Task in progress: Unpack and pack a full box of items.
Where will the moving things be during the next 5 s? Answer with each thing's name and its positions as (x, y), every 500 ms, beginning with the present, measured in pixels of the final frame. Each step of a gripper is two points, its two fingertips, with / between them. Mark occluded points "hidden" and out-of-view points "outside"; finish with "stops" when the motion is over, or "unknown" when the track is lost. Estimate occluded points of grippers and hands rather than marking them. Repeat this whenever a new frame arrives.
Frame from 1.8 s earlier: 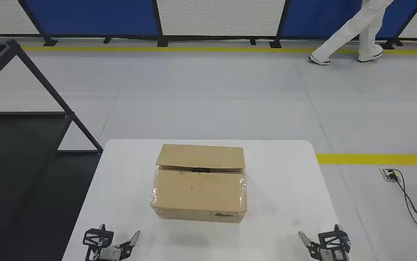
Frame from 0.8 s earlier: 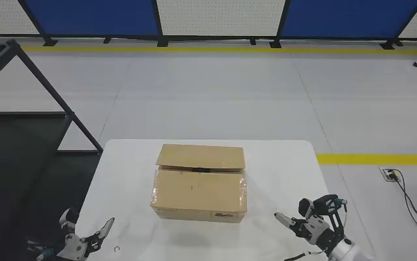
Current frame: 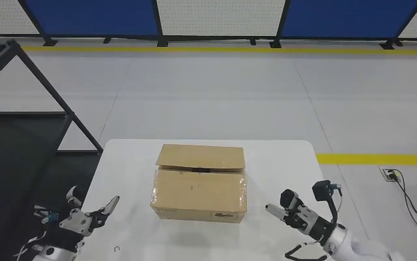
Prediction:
robot's left gripper: (76, 187)/(120, 199) (80, 184)/(123, 197) (108, 177)/(136, 186) (117, 181)/(140, 188) (132, 182)/(143, 175) (136, 182)/(146, 170) (139, 182)/(146, 169) (142, 185)/(144, 174) (151, 202)/(148, 201) (156, 216)/(162, 217) (159, 220)/(165, 223)
robot's right gripper: (266, 208)/(283, 194) (268, 205)/(283, 191) (269, 180)/(267, 180) (266, 180)/(265, 181) (256, 172)/(260, 176) (248, 175)/(253, 180) (245, 178)/(243, 182) (252, 212)/(239, 201) (238, 251)/(234, 228) (237, 251)/(237, 228) (244, 199)/(242, 198)

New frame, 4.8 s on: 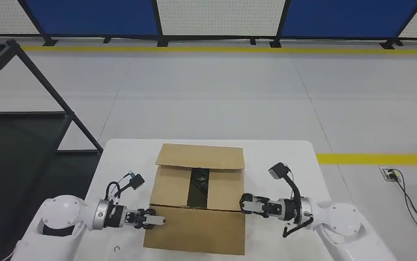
robot's left gripper: (157, 219)/(164, 221) (162, 225)/(167, 231) (166, 228)/(174, 231) (163, 215)/(167, 219) (135, 190)/(135, 187) (121, 190)/(117, 182) (121, 190)/(117, 183) (119, 190)/(113, 181) (117, 189)/(108, 177) (124, 191)/(118, 179) (138, 191)/(139, 176)
robot's right gripper: (244, 206)/(241, 202) (243, 199)/(240, 198) (245, 171)/(241, 179) (249, 155)/(247, 173) (240, 155)/(243, 175) (242, 127)/(238, 151) (240, 122)/(238, 146) (227, 107)/(228, 134) (228, 104)/(230, 132) (227, 107)/(228, 135) (229, 108)/(232, 138)

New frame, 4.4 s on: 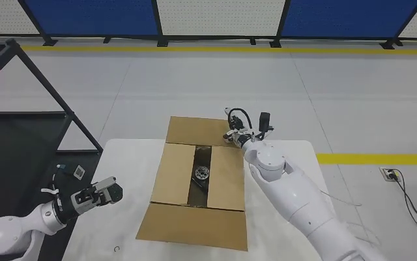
robot's left gripper: (121, 190)/(113, 178) (134, 190)/(134, 176) (148, 195)/(150, 182) (150, 204)/(151, 194) (147, 202)/(145, 194) (113, 190)/(99, 179) (115, 191)/(100, 178) (109, 189)/(92, 173) (110, 190)/(94, 173) (115, 195)/(101, 178) (88, 184)/(53, 171)
robot's right gripper: (227, 106)/(228, 134) (230, 107)/(232, 137) (226, 111)/(231, 141) (225, 110)/(230, 139) (222, 106)/(224, 135) (200, 135)/(214, 157) (189, 146)/(207, 165) (176, 163)/(200, 177) (172, 155)/(189, 172) (161, 143)/(171, 163) (131, 142)/(149, 164)

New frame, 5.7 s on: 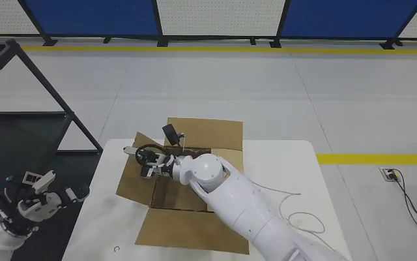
robot's left gripper: (89, 185)/(51, 173) (109, 190)/(81, 173) (117, 192)/(104, 171) (133, 198)/(131, 174) (144, 205)/(146, 182) (130, 189)/(120, 166) (144, 184)/(137, 166) (176, 187)/(183, 171) (140, 193)/(142, 171) (141, 202)/(140, 177) (152, 202)/(153, 177)
robot's right gripper: (124, 147)/(144, 168) (124, 153)/(145, 174) (127, 146)/(144, 165) (166, 154)/(172, 169) (178, 160)/(182, 173) (185, 157)/(187, 170) (213, 165)/(210, 176) (235, 175)/(227, 185) (232, 171)/(224, 181) (226, 169)/(220, 179) (231, 174)/(224, 184)

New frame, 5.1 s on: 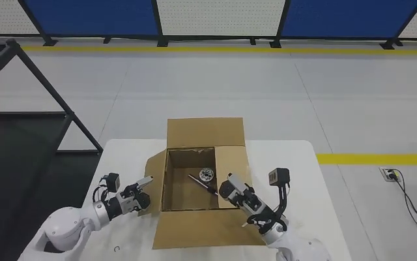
robot's left gripper: (150, 201)/(151, 176) (131, 188)/(126, 166) (140, 181)/(135, 162) (178, 177)/(180, 158) (189, 184)/(197, 166) (211, 190)/(229, 172) (222, 180)/(239, 162) (235, 170)/(255, 153) (251, 167)/(274, 150) (256, 165)/(277, 148) (248, 156)/(264, 137)
robot's right gripper: (231, 175)/(223, 184) (228, 174)/(221, 183) (241, 177)/(230, 185) (265, 182)/(250, 188) (268, 181)/(249, 187) (293, 198)/(266, 195) (275, 214)/(256, 205) (255, 224)/(244, 207) (251, 209)/(252, 203) (255, 181)/(262, 188) (272, 175)/(276, 188)

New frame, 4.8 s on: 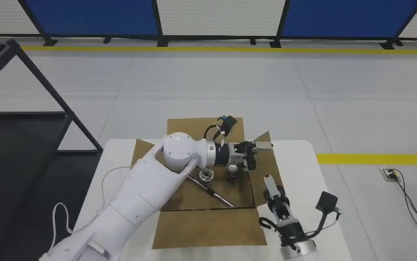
robot's left gripper: (253, 163)/(272, 144) (225, 154)/(233, 136) (219, 156)/(225, 138) (201, 136)/(194, 118) (176, 144)/(163, 126) (166, 148)/(153, 128) (160, 148)/(144, 128) (154, 142)/(134, 123) (143, 127)/(117, 111) (127, 122)/(88, 104) (108, 132)/(65, 114)
robot's right gripper: (267, 176)/(272, 188) (275, 174)/(279, 187) (275, 174)/(278, 187) (272, 167)/(278, 184) (269, 161)/(274, 181) (267, 161)/(273, 181) (263, 164)/(271, 183) (263, 161)/(271, 179) (253, 155)/(265, 171) (225, 161)/(247, 168) (181, 167)/(216, 165)

